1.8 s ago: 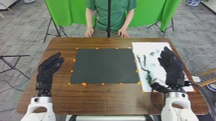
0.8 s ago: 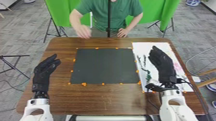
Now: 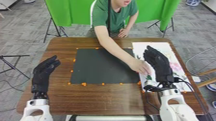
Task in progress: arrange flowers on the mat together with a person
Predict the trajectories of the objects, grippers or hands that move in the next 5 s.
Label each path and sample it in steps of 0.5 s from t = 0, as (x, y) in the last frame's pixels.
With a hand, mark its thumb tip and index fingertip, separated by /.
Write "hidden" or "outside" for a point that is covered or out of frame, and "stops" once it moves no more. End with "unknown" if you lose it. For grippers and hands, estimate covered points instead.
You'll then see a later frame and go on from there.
bright green leafy stem: (149, 78) (147, 77) (90, 70) (84, 73) stops
left black-gloved robot hand: (54, 66)/(56, 56) (53, 67)/(55, 57) (51, 67)/(54, 57) (52, 67)/(55, 57) (49, 67)/(53, 57) (48, 67)/(52, 57) (46, 67)/(51, 57) (46, 67)/(51, 57) (47, 67)/(52, 57) stops
right black-gloved robot hand: (145, 57)/(148, 46) (143, 58)/(145, 48) (143, 57)/(147, 46) (144, 56)/(148, 46) (142, 58)/(146, 48) (154, 55)/(157, 45) (165, 52)/(168, 43) (174, 60)/(179, 54) (176, 72)/(183, 68) (174, 80)/(181, 77) (174, 82)/(178, 80)
human hand on the left: (148, 68)/(150, 74) (146, 69)/(146, 73) (88, 63)/(87, 67) (85, 66)/(83, 70) (86, 59)/(81, 68) (90, 45)/(87, 53) (94, 31)/(94, 37) (96, 26)/(97, 31) stops

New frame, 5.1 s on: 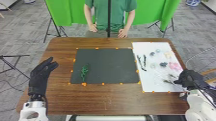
olive three-branched stem: (174, 82) (159, 68) (140, 69) (121, 70) (102, 71) (101, 72) (101, 73) (102, 74) stops
left black-gloved robot hand: (48, 67)/(52, 57) (49, 68)/(53, 58) (50, 68)/(54, 59) (51, 69)/(55, 60) (52, 70)/(57, 60) (52, 70)/(57, 60) (52, 70)/(57, 61) (52, 70)/(57, 61) (53, 70)/(57, 61) (52, 69)/(57, 60) (51, 68)/(56, 59)
right black-gloved robot hand: (173, 82)/(178, 81) (160, 67)/(165, 67) (141, 68)/(145, 68) (121, 70)/(125, 69) (102, 71)/(105, 71) (101, 72)/(104, 71) (101, 71)/(105, 70) (102, 69)/(107, 67) (103, 67)/(109, 64) (144, 52)/(149, 46) (166, 50)/(172, 42)
human hand on the left: (96, 26)/(97, 31) (96, 26)/(97, 31) (96, 26)/(97, 31) (96, 26)/(97, 31) (96, 26)/(97, 31) (96, 26)/(97, 31) (96, 26)/(97, 31) (96, 26)/(97, 31) (96, 26)/(97, 31) (88, 27)/(87, 32) (101, 39)/(99, 44)

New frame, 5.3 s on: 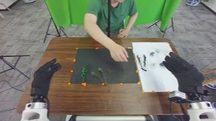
dark green forked stem: (142, 63) (143, 62) (124, 69) (121, 71) stops
white flower: (154, 65) (154, 65) (154, 65) (154, 65) (154, 65) (154, 65) (154, 65) (154, 65) (154, 65) (148, 62) (135, 55)
left black-gloved robot hand: (50, 69)/(56, 59) (50, 69)/(56, 59) (51, 69)/(56, 59) (51, 69)/(56, 59) (50, 69)/(56, 59) (50, 69)/(56, 59) (50, 69)/(56, 59) (50, 69)/(56, 59) (50, 69)/(55, 59) (45, 69)/(51, 59) (34, 71)/(39, 61)
right black-gloved robot hand: (163, 63)/(170, 53) (162, 63)/(169, 53) (161, 64)/(167, 55) (160, 64)/(165, 55) (158, 64)/(163, 55) (159, 62)/(162, 54) (159, 62)/(161, 54) (156, 64)/(158, 57) (153, 67)/(156, 61) (147, 65)/(149, 60) (135, 58)/(136, 52)
human hand on the left: (128, 56)/(127, 62) (142, 63)/(142, 66) (125, 67)/(124, 71) (111, 54)/(110, 58) (100, 37)/(100, 41) (97, 27)/(97, 31) stops

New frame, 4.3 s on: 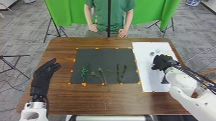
white flower: (154, 65) (140, 58) (127, 51) (94, 52) (75, 64) (74, 68) (75, 70) (72, 72) stops
left black-gloved robot hand: (50, 69)/(55, 59) (39, 70)/(44, 60) (27, 72)/(32, 62) (28, 74)/(33, 65) (34, 74)/(38, 65) (37, 71)/(42, 63) (42, 70)/(44, 62) (41, 70)/(43, 63) (38, 72)/(42, 64) (35, 74)/(40, 65) (35, 75)/(41, 66)
right black-gloved robot hand: (152, 68)/(154, 63) (140, 61)/(141, 55) (128, 53)/(128, 48) (97, 54)/(94, 49) (77, 65)/(73, 59) (76, 68)/(71, 63) (78, 70)/(73, 65) (84, 67)/(78, 61) (107, 51)/(99, 41) (130, 35)/(119, 22) (157, 42)/(150, 31)
human hand on the left: (97, 26)/(97, 32) (97, 26)/(97, 32) (97, 26)/(97, 32) (97, 26)/(97, 32) (97, 26)/(97, 32) (97, 26)/(97, 32) (97, 26)/(97, 32) (95, 26)/(96, 31) (90, 25)/(89, 31) (85, 24)/(83, 30) (111, 36)/(110, 42)

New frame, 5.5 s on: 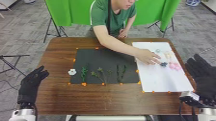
dark blue flower: (163, 65) (158, 62) (99, 56) (87, 60) stops
pink flower: (175, 66) (175, 66) (175, 66) (175, 66) (175, 66) (175, 66) (174, 66) (174, 66) (173, 66) (164, 57) (137, 48)
right black-gloved robot hand: (186, 65)/(189, 59) (188, 72)/(190, 66) (180, 65)/(183, 58) (179, 65)/(182, 59) (178, 66)/(181, 60) (183, 58)/(185, 50) (179, 62)/(181, 55) (175, 67)/(177, 60) (172, 69)/(174, 63) (164, 60)/(164, 55) (139, 52)/(137, 46)
human hand on the left: (159, 58)/(160, 63) (159, 60)/(159, 64) (98, 54)/(96, 56) (87, 57)/(84, 61) (96, 23)/(94, 26) (96, 27)/(97, 32) stops

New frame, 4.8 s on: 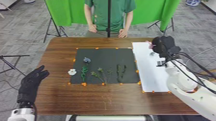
pink flower: (151, 45) (114, 54) (93, 62) (94, 65) (95, 66) (96, 68) (98, 69) stops
small grey flower: (152, 54) (152, 54) (152, 54) (152, 54) (152, 54) (152, 54) hidden hidden (152, 54) (152, 54) (142, 51)
left black-gloved robot hand: (38, 75)/(44, 66) (41, 74)/(46, 65) (42, 73)/(47, 65) (43, 73)/(48, 65) (44, 73)/(49, 65) (44, 73)/(49, 65) (43, 73)/(48, 64) (43, 73)/(48, 65) stops
right black-gloved robot hand: (153, 49)/(152, 43) (118, 56)/(114, 50) (97, 63)/(92, 57) (98, 67)/(93, 61) (99, 68)/(93, 62) (101, 69)/(94, 62) (106, 51)/(101, 43) (127, 45)/(127, 36) (159, 55)/(164, 47) (171, 60)/(179, 54) (171, 60)/(179, 53)
human hand on the left: (96, 27)/(97, 32) (96, 27)/(97, 32) (96, 27)/(97, 32) (96, 27)/(97, 32) (96, 27)/(97, 32) (96, 27)/(97, 32) (96, 27)/(97, 32) (98, 30)/(98, 36) (100, 37)/(99, 43) (154, 48)/(154, 54) (143, 49)/(143, 52)

